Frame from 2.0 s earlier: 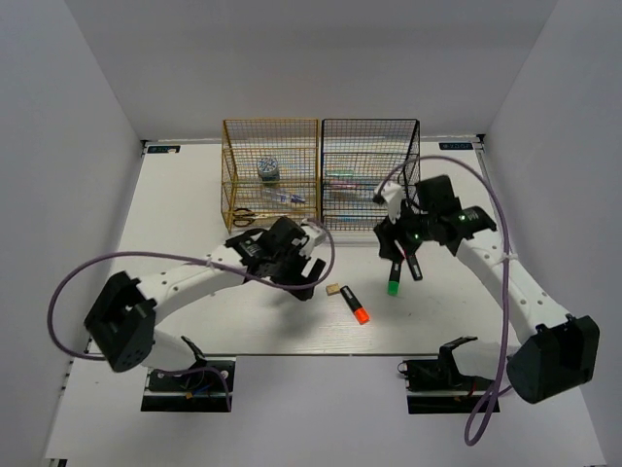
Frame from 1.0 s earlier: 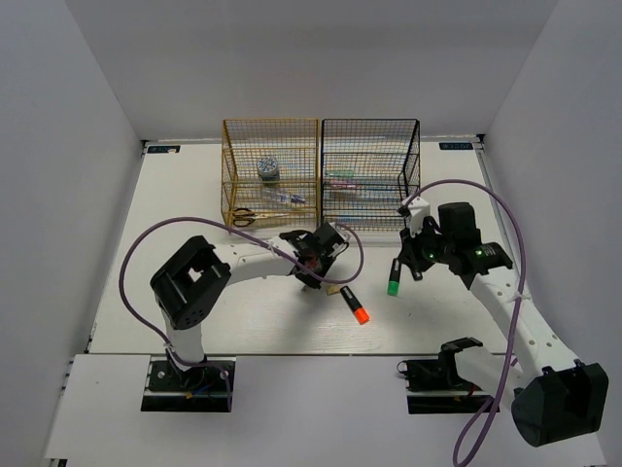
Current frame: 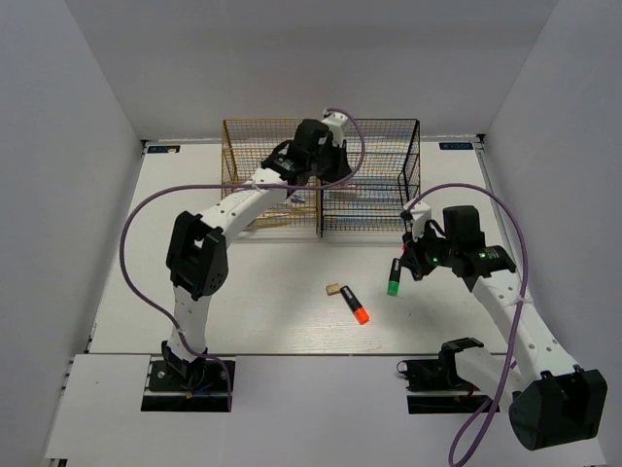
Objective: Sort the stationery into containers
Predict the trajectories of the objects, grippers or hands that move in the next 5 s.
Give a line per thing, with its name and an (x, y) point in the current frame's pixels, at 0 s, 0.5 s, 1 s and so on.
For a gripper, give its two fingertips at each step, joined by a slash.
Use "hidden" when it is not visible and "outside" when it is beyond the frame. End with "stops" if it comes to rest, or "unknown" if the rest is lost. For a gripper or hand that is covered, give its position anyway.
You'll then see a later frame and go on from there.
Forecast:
robot's left gripper: (349, 172)/(350, 172) (359, 158)/(360, 158) (355, 149)/(357, 149) (348, 158)/(353, 159) (339, 165)/(351, 167) (338, 166)/(355, 170) (352, 147)/(374, 154) (311, 177)/(330, 184) (236, 284)/(241, 286) (209, 279)/(237, 285) (209, 278)/(237, 284)
robot's right gripper: (400, 261)/(400, 261) (399, 265)/(400, 264) (398, 265)/(398, 265) (397, 265)/(398, 265) (398, 265)/(399, 264) (398, 265)/(399, 264) (396, 267)/(401, 263) (384, 281)/(391, 268) (365, 286)/(363, 277) (338, 291)/(332, 275) (333, 295)/(329, 279)

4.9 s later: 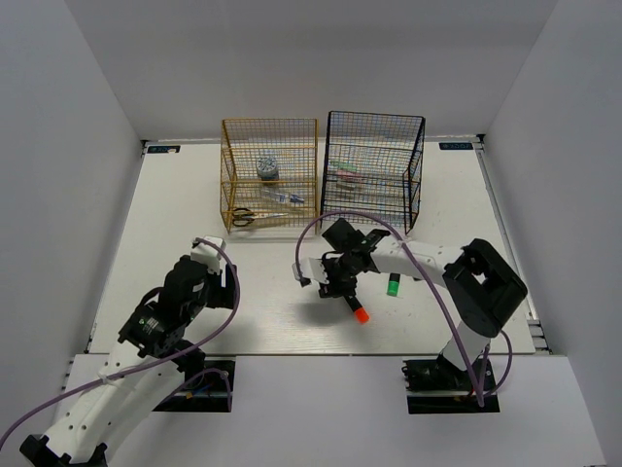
robot's left gripper: (209, 278)/(237, 284) (209, 278)/(237, 284) (209, 278)/(237, 284) (209, 279)/(237, 285) (210, 279)/(237, 285) (210, 279)/(237, 285) (214, 281)/(234, 285) (262, 285)/(279, 289) (304, 289)/(328, 289) (311, 289)/(334, 288) (312, 289)/(336, 287)
robot's right gripper: (334, 296)/(329, 280) (332, 289)/(331, 285) (334, 203)/(335, 198) (375, 148)/(376, 143) (381, 167)/(382, 163) (385, 174)/(386, 168) (388, 168)/(388, 168) (407, 232)/(426, 221) (410, 271)/(419, 269) stops

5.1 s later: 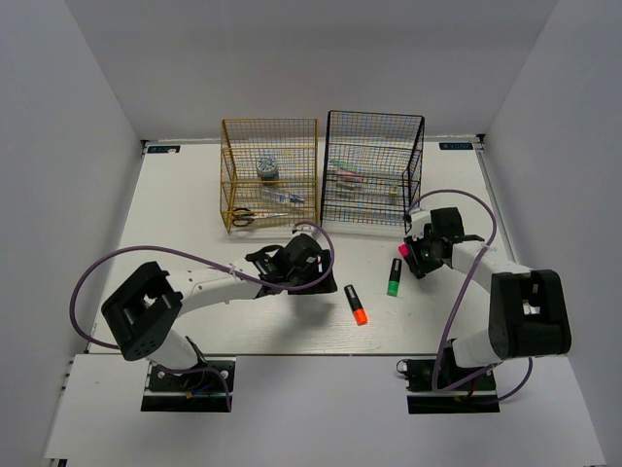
pink highlighter: (411, 261) (406, 260) (404, 220) (397, 192) (392, 196) (385, 208) stops
orange highlighter: (356, 305) (356, 305) (356, 305) (356, 305) (356, 305) (356, 305) (356, 305) (356, 305) (356, 305) (355, 298) (362, 251)
robot's left gripper: (312, 289)/(336, 287) (312, 289)/(336, 288) (312, 289)/(336, 288) (319, 285)/(343, 285) (326, 285)/(350, 284) (338, 289)/(362, 290) (347, 292)/(366, 293) (346, 297)/(365, 296) (345, 301)/(363, 300) (349, 301)/(358, 300) (357, 241)/(367, 239)
robot's right gripper: (412, 269)/(418, 266) (408, 281)/(414, 278) (406, 237)/(411, 232) (401, 195)/(402, 188) (402, 194)/(403, 186) (398, 196)/(400, 180) (404, 181)/(404, 181) (413, 207)/(413, 207) (410, 220)/(427, 209) (415, 228)/(435, 218) (427, 240)/(433, 238)

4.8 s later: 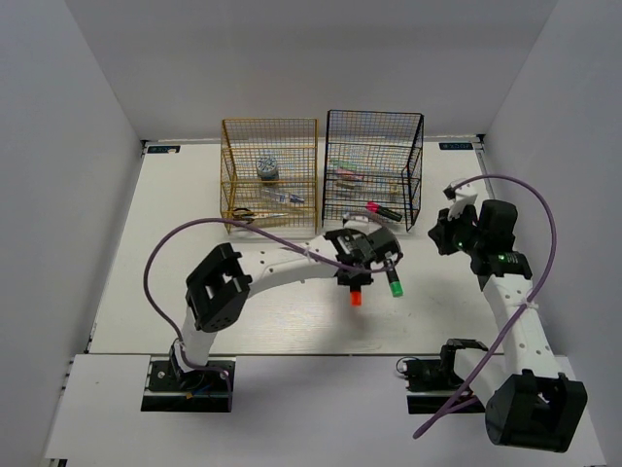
orange highlighter: (355, 285) (371, 210) (376, 201) hidden hidden hidden (354, 205) stops
robot's left gripper: (350, 279)/(359, 279) (364, 205)/(373, 202) (368, 178)/(376, 173) (360, 172)/(368, 166) (356, 162)/(364, 157) (343, 172)/(351, 168) (339, 176)/(350, 171) (340, 180)/(349, 176) (302, 210)/(329, 210) (226, 267)/(259, 272) (226, 277)/(258, 284)
robot's right gripper: (430, 231)/(430, 231) (421, 245)/(431, 242) (421, 248)/(431, 245) (423, 250)/(433, 248) (423, 250)/(434, 248) (423, 249)/(434, 248) (420, 251)/(437, 248) (422, 254)/(423, 254) (401, 264)/(408, 257) (392, 281)/(408, 267) (385, 282)/(398, 272)

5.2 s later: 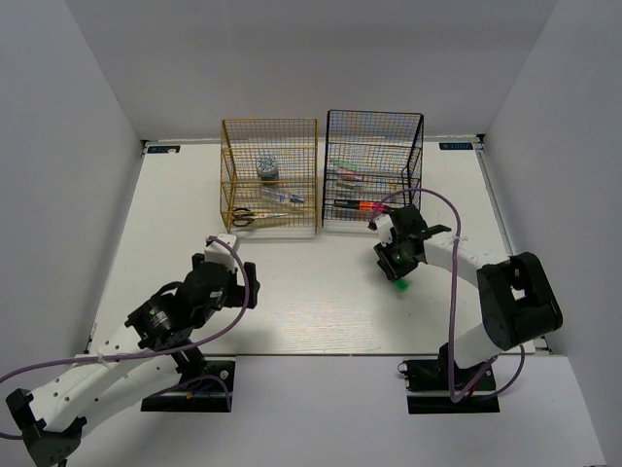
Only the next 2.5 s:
green highlighter: (393, 274) (385, 274) (381, 221) (383, 207) (379, 212) (380, 214)
robot's left gripper: (225, 277)/(257, 283) (225, 277)/(257, 283) (225, 277)/(257, 284) (225, 278)/(257, 285) (225, 278)/(257, 285) (242, 277)/(246, 278)
robot's right gripper: (389, 277)/(395, 273) (383, 286)/(386, 282) (374, 213)/(377, 206) (377, 194)/(378, 187) (379, 202)/(381, 177) (367, 202)/(385, 179)

